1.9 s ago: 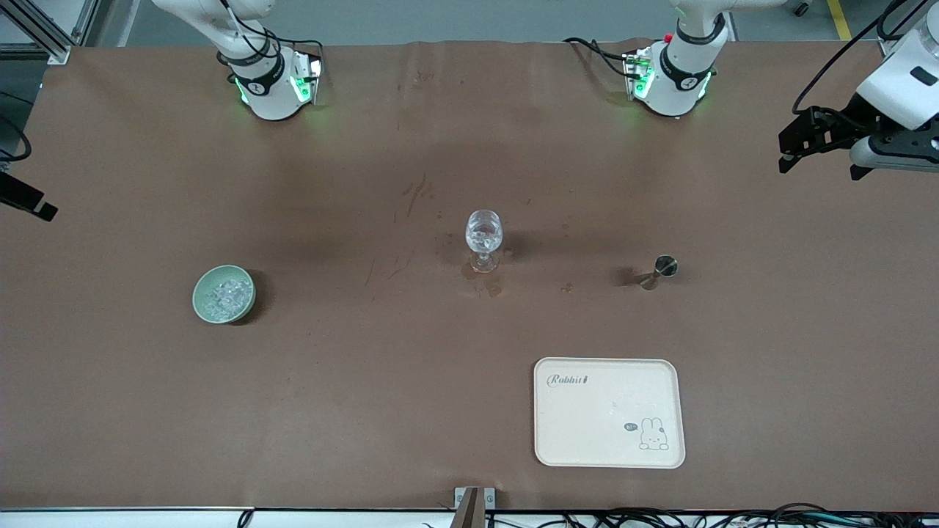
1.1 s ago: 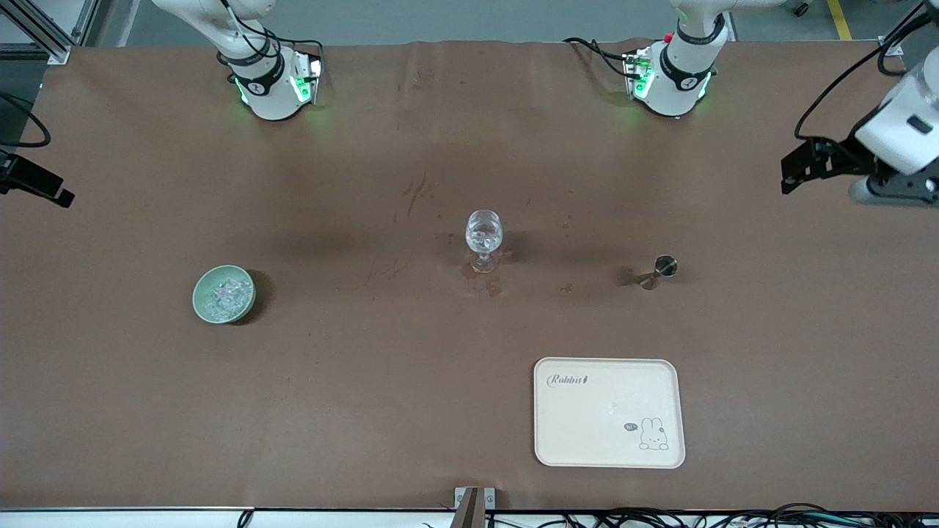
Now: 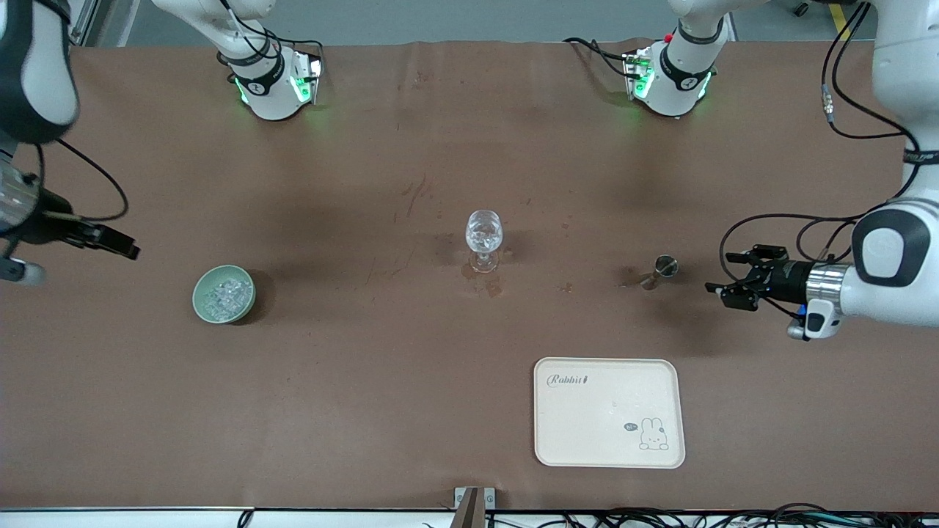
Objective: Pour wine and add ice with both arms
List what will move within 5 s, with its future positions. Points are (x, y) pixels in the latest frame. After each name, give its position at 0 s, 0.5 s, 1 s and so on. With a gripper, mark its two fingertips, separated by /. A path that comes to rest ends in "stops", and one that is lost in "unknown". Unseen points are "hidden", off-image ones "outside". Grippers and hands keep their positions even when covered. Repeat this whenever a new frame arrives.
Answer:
metal jigger: (659, 273) (659, 273) (659, 273) (659, 273) (659, 273) (658, 273) (655, 274) (620, 258) (571, 235) (521, 213) (502, 213)
robot's left gripper: (706, 287)/(724, 259) (685, 300)/(696, 270) (665, 298)/(675, 270) (655, 289)/(664, 266) (647, 283)/(653, 267) (647, 282)/(653, 267) (647, 279)/(650, 271) (624, 281)/(628, 273) (565, 254)/(570, 245) (529, 229)/(534, 219) (516, 217)/(521, 208)
robot's right gripper: (90, 245)/(138, 255) (167, 285)/(206, 292) (197, 295)/(228, 300) (213, 294)/(235, 297) (214, 294)/(232, 296) (217, 294)/(230, 296) (218, 293)/(229, 295) (210, 291)/(220, 292) (140, 288)/(152, 290) (59, 253)/(73, 256) (24, 223)/(40, 226)

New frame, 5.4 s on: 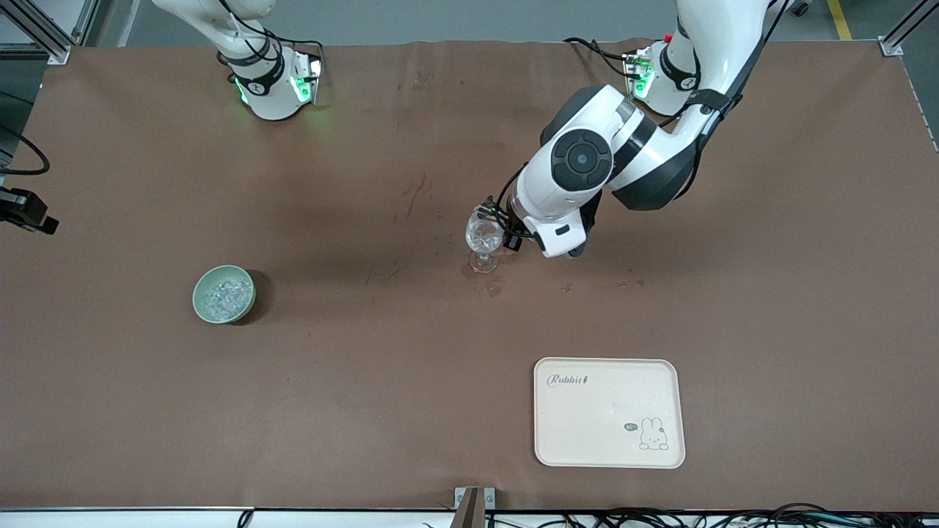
metal jigger: (489, 214) (509, 228) (530, 241) (576, 315) (615, 382) (627, 388) (635, 393) stops
robot's left gripper: (509, 227)/(513, 217) (509, 226)/(512, 216) (535, 252)/(539, 242) (588, 335)/(589, 325) (612, 396)/(609, 386) (629, 404)/(625, 394) (643, 412)/(631, 378) (687, 366)/(702, 331) (726, 319)/(769, 307) (761, 267)/(821, 268) (751, 197)/(816, 199)
robot's right gripper: (40, 226)/(54, 228) (41, 225)/(55, 227) (102, 223)/(115, 226) (246, 226)/(258, 230) (385, 233)/(396, 238) (450, 223)/(461, 228) (468, 217)/(478, 222) (471, 220)/(481, 224) (474, 220)/(484, 224) (474, 220)/(484, 224) (466, 217)/(491, 228)

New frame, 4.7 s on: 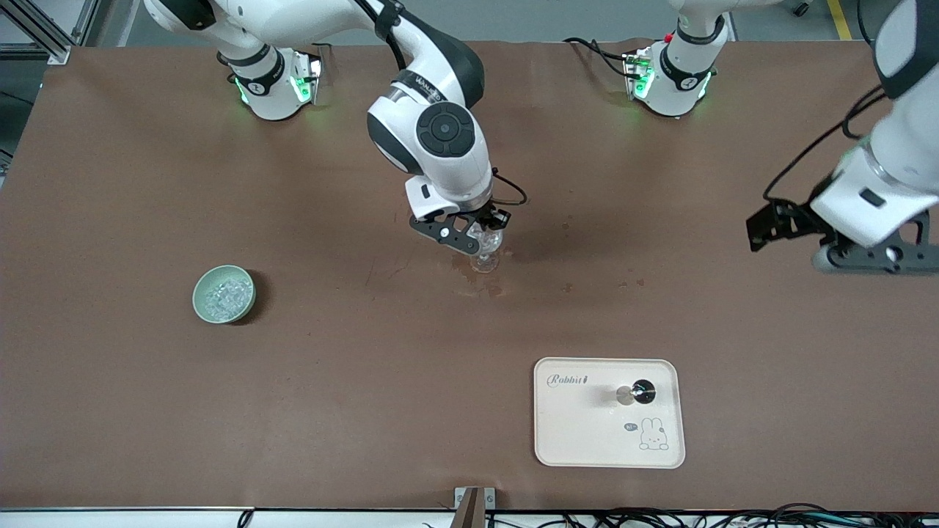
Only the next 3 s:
robot's left gripper: (754, 244)/(819, 246) (760, 186)/(824, 188) (760, 177)/(823, 180) (761, 178)/(824, 180) (765, 178)/(829, 180) (773, 176)/(838, 178) (772, 172)/(837, 174)
robot's right gripper: (472, 220)/(485, 225) (461, 216)/(494, 231) (367, 236)/(411, 260) (169, 228)/(219, 255) (30, 222)/(89, 242) outside/(53, 216) outside/(60, 205)

